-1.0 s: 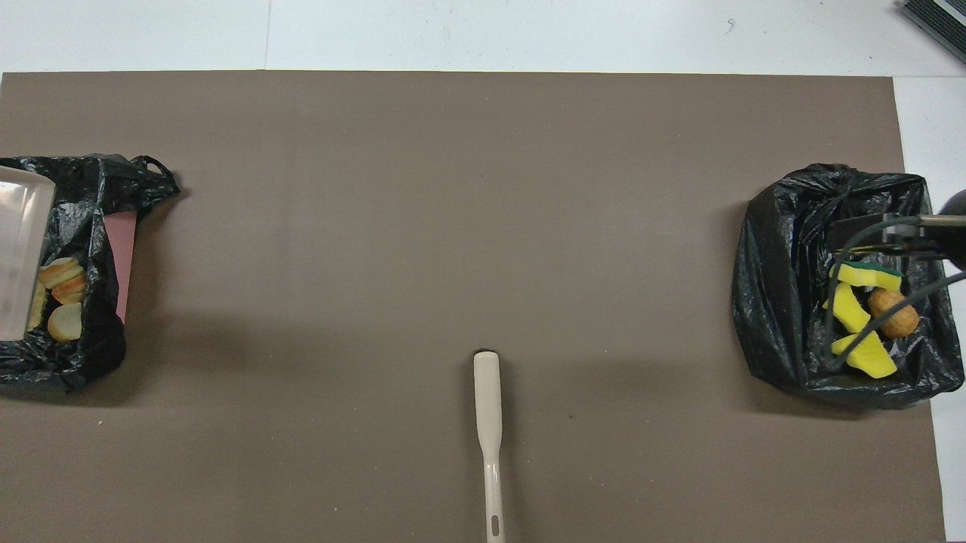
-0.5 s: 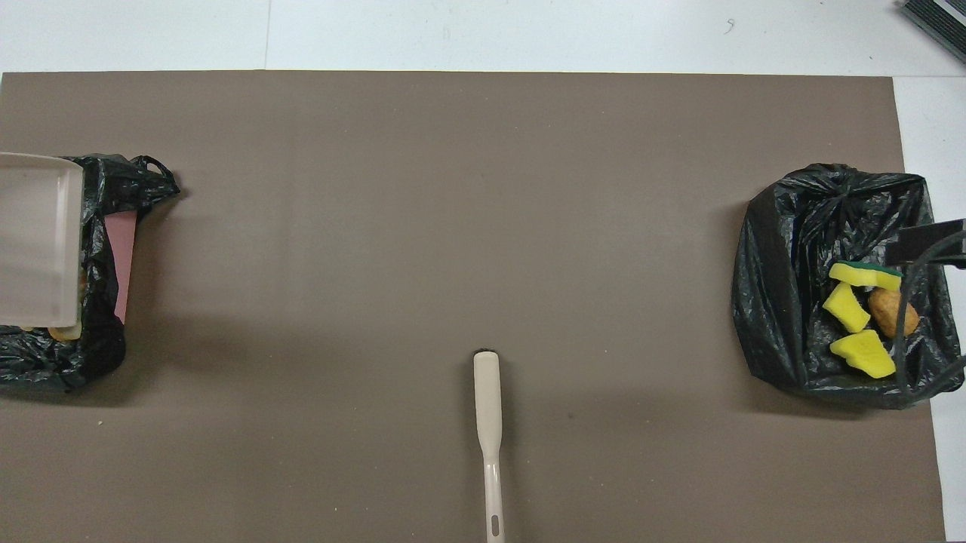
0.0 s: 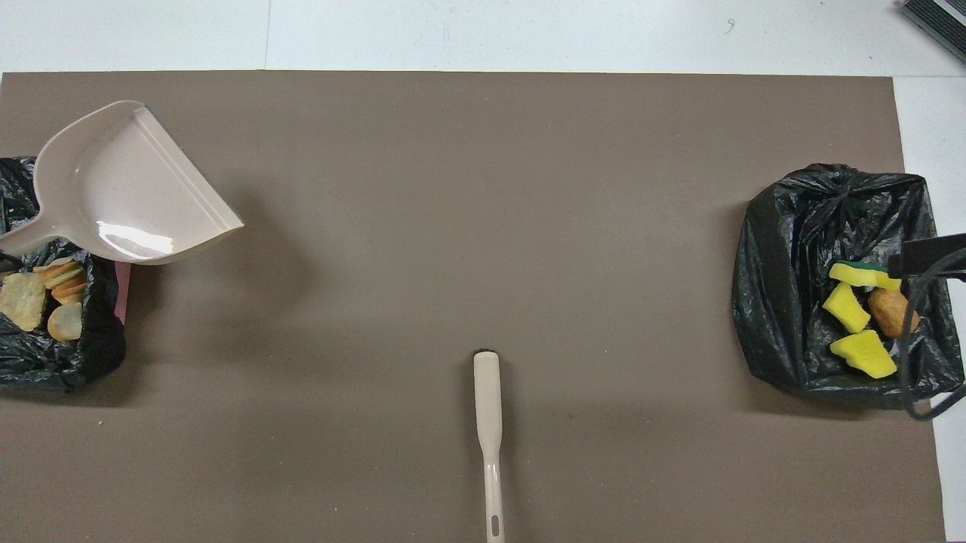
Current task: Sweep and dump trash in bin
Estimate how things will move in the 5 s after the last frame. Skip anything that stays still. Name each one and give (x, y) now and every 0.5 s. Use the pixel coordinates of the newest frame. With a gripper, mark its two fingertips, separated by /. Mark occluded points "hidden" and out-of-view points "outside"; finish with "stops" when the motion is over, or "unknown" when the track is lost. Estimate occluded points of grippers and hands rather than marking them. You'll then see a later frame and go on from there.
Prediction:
beige dustpan: (124, 189) (252, 189) (321, 183) (411, 189) (464, 196) (470, 207) stops
robot's left gripper: (21, 267)/(6, 249) (189, 283)/(168, 272) (326, 280)/(305, 274) (431, 287)/(411, 285) (465, 280)/(446, 279) (488, 284)/(461, 286) (450, 239)/(390, 248) (324, 210)/(258, 213) (192, 207)/(121, 202) (136, 245)/(56, 239) (100, 257)/(18, 249)

